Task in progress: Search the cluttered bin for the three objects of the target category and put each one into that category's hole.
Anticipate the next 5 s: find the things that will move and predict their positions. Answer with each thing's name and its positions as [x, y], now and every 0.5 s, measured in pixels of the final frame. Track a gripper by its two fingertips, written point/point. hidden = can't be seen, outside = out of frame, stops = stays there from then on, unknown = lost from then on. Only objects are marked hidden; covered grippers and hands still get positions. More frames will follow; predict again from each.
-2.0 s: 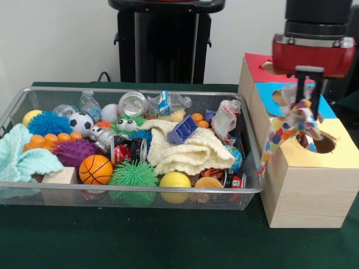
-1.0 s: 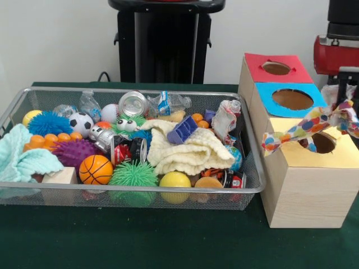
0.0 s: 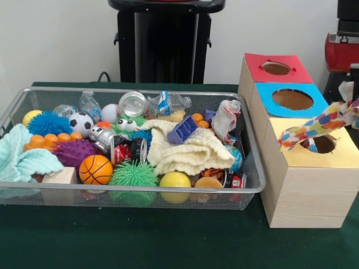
colorful polka-dot crumpled paper: [331, 118] [323, 125] [307, 132] [290, 138] [283, 141] [287, 140] [290, 139] [302, 133] [304, 132] [303, 132] [302, 128]
gripper: [357, 116]/[357, 116] [342, 127]/[342, 127] [323, 136]/[323, 136] [301, 141]/[301, 141] [292, 141]/[292, 141] [298, 141]/[298, 141] [302, 141]/[302, 141] [309, 135]/[309, 135] [312, 132]/[312, 132] [307, 137]/[307, 137] [317, 137]/[301, 133]

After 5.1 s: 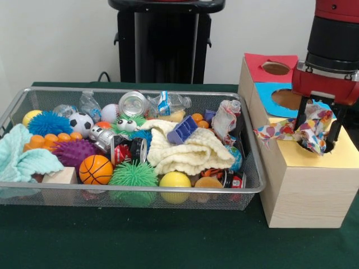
colorful polka-dot crumpled paper: [302, 128] [303, 128] [306, 126] [309, 123] [309, 123] [309, 123] [306, 126] [303, 128] stops
gripper: [322, 137]/[298, 132] [323, 137]/[299, 131] [328, 130]/[303, 125] [335, 121]/[309, 115] [337, 118]/[312, 113] [337, 118]/[312, 113] [338, 110]/[312, 105] [343, 102]/[316, 97] [323, 104]/[323, 104] [321, 105]/[321, 105] [310, 118]/[310, 118]

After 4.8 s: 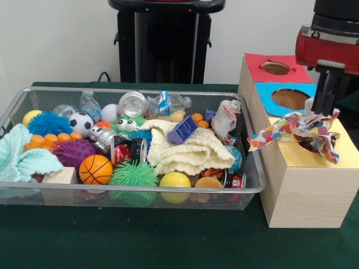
colorful polka-dot crumpled paper: [303, 129] [302, 133] [304, 133] [304, 134] [306, 136] [312, 140] [318, 148] [318, 150] [312, 146] [308, 144] [308, 144]
gripper: [315, 112]/[315, 112] [304, 125]/[304, 125] [310, 123]/[310, 123] [310, 127]/[310, 127] [305, 135]/[305, 135] [308, 154]/[308, 154] [314, 174]/[314, 174] [312, 173]/[312, 173] [316, 142]/[316, 142] [334, 109]/[334, 109] [327, 104]/[327, 104]

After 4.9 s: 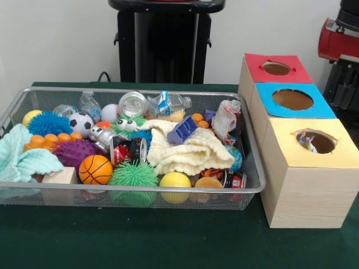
gripper: [334, 104]/[334, 104] [299, 100]/[299, 100] [269, 97]/[269, 97] [226, 128]/[226, 128] [212, 135]/[212, 135] [222, 132]/[222, 132] [224, 127]/[224, 127] [226, 121]/[210, 114] [226, 120]/[209, 113] [225, 122]/[209, 115] [216, 121]/[216, 121]

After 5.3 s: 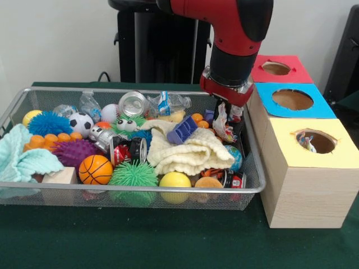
whitish crumpled patterned paper: [226, 121] [241, 117] [269, 109] [289, 97] [314, 93] [325, 106] [321, 123] [319, 131] [320, 132] [322, 131] [324, 127]
gripper: [217, 120]/[217, 120] [227, 114]/[227, 114] [253, 106]/[253, 106] [274, 89]/[274, 89] [302, 87]/[302, 87] [315, 102]/[315, 102] [309, 117]/[309, 117] [302, 129]/[302, 129] [313, 136]/[306, 134] [323, 138]/[298, 131] [329, 137]/[303, 129]

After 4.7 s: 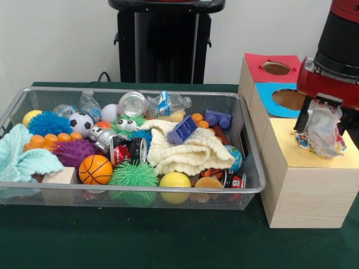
whitish crumpled patterned paper: [323, 132] [325, 124] [330, 126] [332, 127] [333, 128] [335, 132] [337, 136] stops
gripper: [324, 139]/[298, 131] [338, 121]/[311, 114] outside/[333, 88] [358, 87]/[355, 86] [349, 87]/[349, 87] [337, 87]/[337, 87] [337, 96]/[337, 96] [329, 113]/[329, 113] [311, 129]/[311, 129] [306, 131]/[306, 131] [310, 129]/[310, 129]

